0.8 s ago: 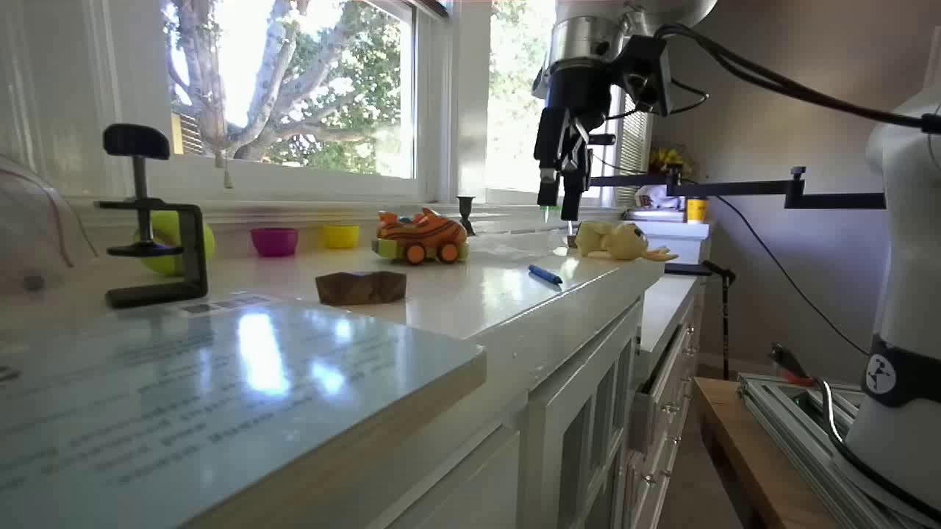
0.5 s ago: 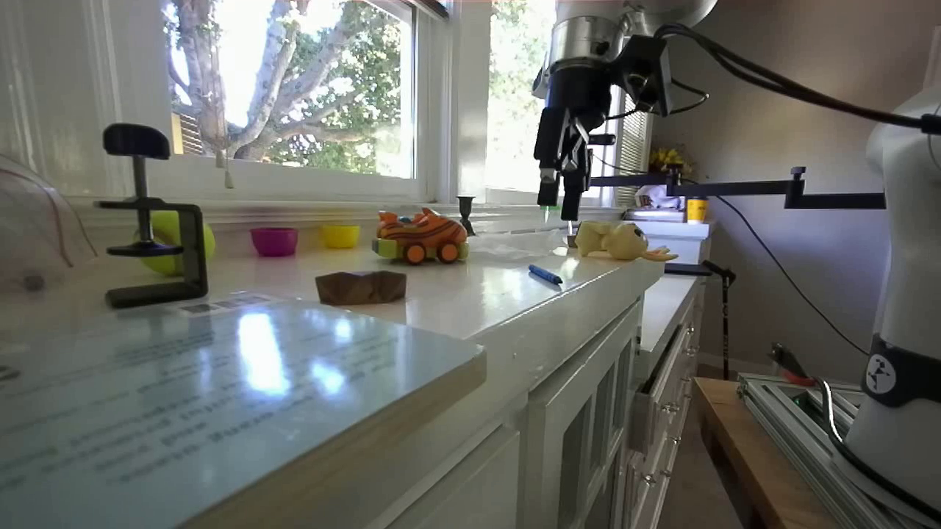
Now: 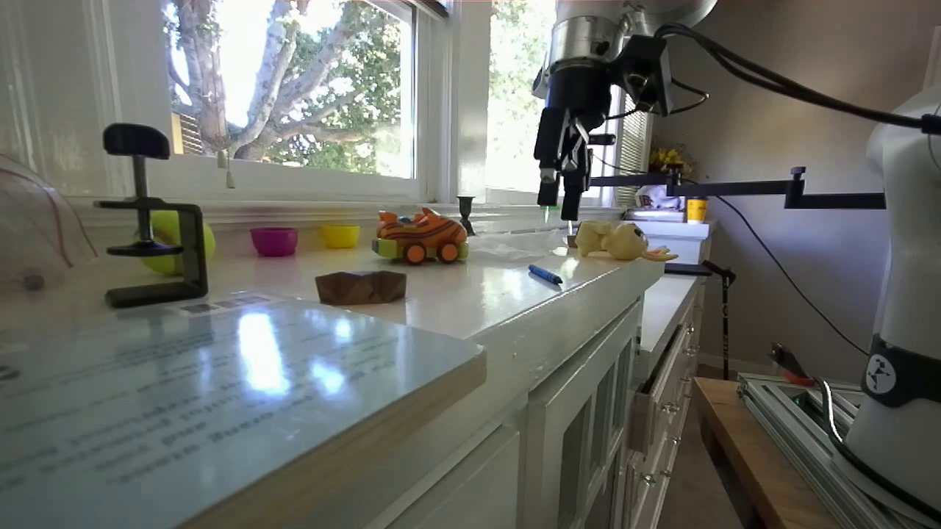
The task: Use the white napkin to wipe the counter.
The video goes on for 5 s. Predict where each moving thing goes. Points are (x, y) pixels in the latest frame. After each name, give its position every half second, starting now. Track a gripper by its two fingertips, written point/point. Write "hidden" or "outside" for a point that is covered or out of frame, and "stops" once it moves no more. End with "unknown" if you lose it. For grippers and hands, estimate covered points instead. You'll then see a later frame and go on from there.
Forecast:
white napkin: (518, 244) (518, 244) (518, 244) (518, 244) (518, 244) (518, 244) (518, 244) (518, 244) (521, 244) (529, 241) (536, 236)
gripper: (570, 219)/(549, 207) (568, 214)/(547, 207) (567, 213)/(544, 209) (560, 229)/(534, 228) (548, 241)/(522, 242) (528, 232)/(501, 233) (523, 236)/(497, 237) (520, 248)/(504, 250) (513, 249)/(512, 249) (521, 248)/(520, 248) (553, 244)/(552, 244)

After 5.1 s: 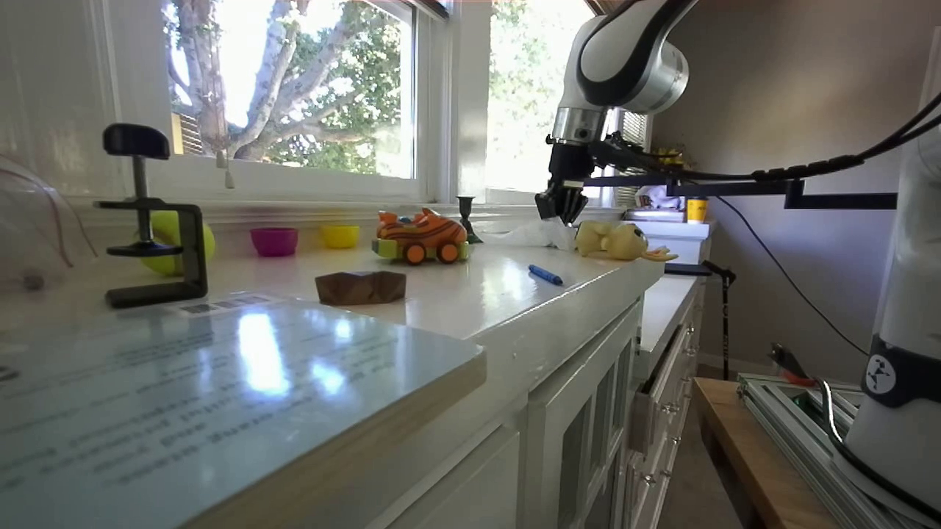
white napkin: (537, 235) (535, 237) (533, 238) (530, 240) (525, 242) (519, 244) (531, 242) (532, 242) (524, 244) stops
gripper: (553, 244)/(553, 244) (524, 247)/(523, 247) (516, 248)/(516, 249) (540, 245)/(539, 245) (521, 248)/(521, 248) (508, 250)/(508, 250) (533, 247)/(532, 247) (542, 246)/(542, 246) (517, 250)/(516, 250) stops

